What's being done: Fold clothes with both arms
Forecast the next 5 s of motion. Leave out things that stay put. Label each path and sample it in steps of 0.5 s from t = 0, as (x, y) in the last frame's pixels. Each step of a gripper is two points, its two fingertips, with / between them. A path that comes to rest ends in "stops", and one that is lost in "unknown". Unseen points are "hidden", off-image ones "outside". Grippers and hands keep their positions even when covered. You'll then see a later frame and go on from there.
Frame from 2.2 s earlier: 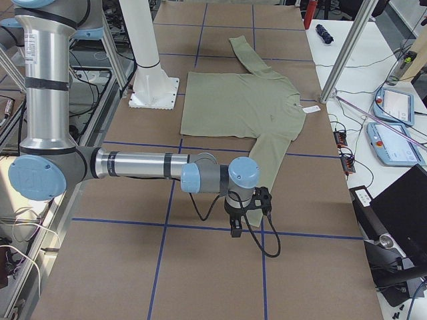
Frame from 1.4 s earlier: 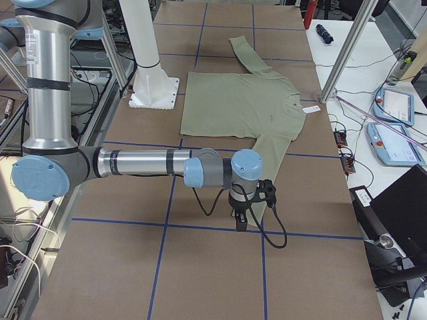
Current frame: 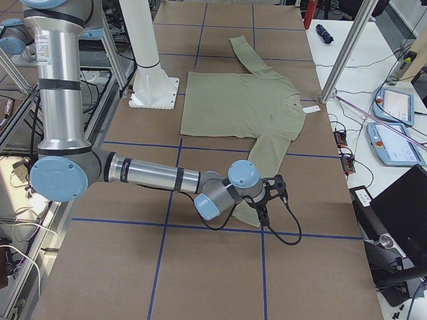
robot's right gripper: (261, 198)/(267, 220) (258, 201)/(262, 221) (253, 210)/(256, 228) (256, 211)/(259, 226) (256, 212)/(259, 225) (255, 214)/(257, 226) (255, 214)/(257, 226) (254, 212)/(256, 223) (253, 209)/(255, 220) (254, 213)/(255, 224) (255, 214)/(256, 224)

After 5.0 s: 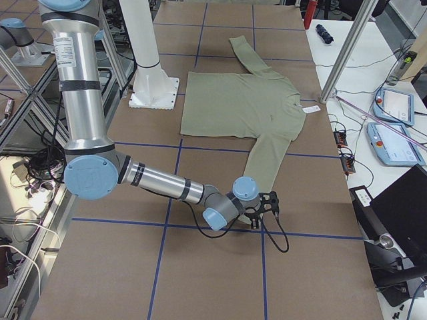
robot's right gripper: (255, 214)/(256, 224) (256, 218)/(256, 220) (256, 217)/(256, 224) (256, 215)/(257, 227) (256, 217)/(257, 228) (258, 218)/(259, 228) (260, 221)/(260, 222) (262, 216)/(262, 216) (269, 203)/(270, 203) (274, 161)/(274, 161) (274, 106)/(274, 106)

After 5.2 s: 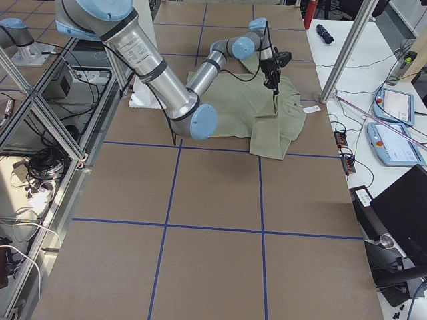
robot's left gripper: outside outside outside outside outside outside (255, 7)/(249, 13) (240, 24)/(232, 31) (233, 33)/(226, 39) (233, 38)/(226, 43) (233, 39)/(228, 43)
robot's right gripper: (277, 93)/(277, 93) (277, 72)/(277, 72) (267, 67)/(267, 67) (266, 65)/(266, 65) (268, 54)/(265, 59) (277, 51)/(275, 60) (289, 71)/(290, 82) (285, 105)/(290, 119) (279, 113)/(284, 127) stops

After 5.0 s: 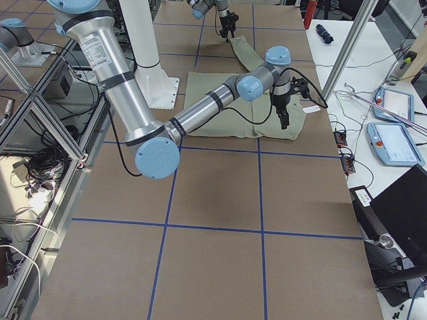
robot's left gripper: (233, 39)/(228, 43) (231, 41)/(231, 41) (241, 37)/(240, 37) (264, 36)/(264, 36) (277, 51)/(276, 51) (273, 78)/(273, 79) (260, 96)/(260, 96) (254, 97)/(248, 103) (248, 74)/(240, 80) (231, 49)/(226, 54) (205, 58)/(203, 60)
robot's right gripper: (279, 114)/(284, 129) (279, 114)/(284, 129) (278, 116)/(283, 131) (275, 119)/(280, 134) (275, 121)/(279, 136) (276, 122)/(280, 137) (276, 123)/(280, 138) (276, 123)/(280, 138) (270, 118)/(273, 132) (235, 107)/(233, 123) (204, 115)/(199, 129)

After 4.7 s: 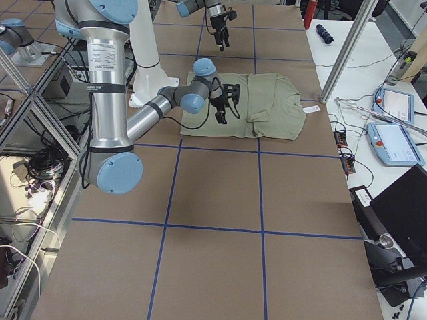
robot's left gripper: (220, 51)/(216, 55) (194, 64)/(193, 66) (187, 71)/(187, 74) (187, 75)/(187, 77) (188, 74)/(188, 76) (189, 74)/(189, 76) (189, 72)/(189, 74) (190, 73)/(189, 76) (190, 74)/(190, 76) (192, 74)/(192, 74) (196, 70)/(196, 70)
robot's right gripper: (217, 111)/(214, 126) (199, 115)/(194, 130) (198, 114)/(193, 129) (199, 114)/(194, 129) (199, 114)/(194, 129) (199, 114)/(194, 129) (199, 114)/(194, 129) (199, 114)/(194, 129) (199, 114)/(194, 129) (199, 117)/(193, 132) (197, 123)/(189, 137)

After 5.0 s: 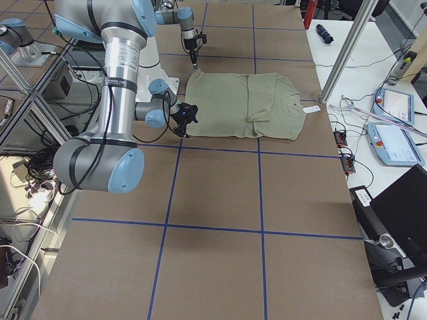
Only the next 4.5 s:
olive green long-sleeve shirt: (243, 106) (243, 106) (243, 106) (243, 106) (239, 104) (234, 101) (236, 101) (247, 106) (251, 107) (254, 107)
robot's left gripper: (196, 70)/(196, 70) (197, 68)/(197, 68) (197, 68)/(197, 68) (197, 68)/(197, 68) (197, 68)/(197, 68) (188, 48)/(188, 48) (194, 43)/(194, 43) (237, 49)/(237, 49) (260, 46)/(260, 47) (271, 61)/(271, 61)
robot's right gripper: (197, 124)/(189, 137) (193, 122)/(186, 135) (190, 126)/(184, 137) (189, 128)/(185, 136) (185, 129)/(185, 130) (178, 106)/(178, 107) (187, 97)/(187, 97) (229, 99)/(229, 99) (260, 102)/(260, 102) (279, 120)/(279, 120)

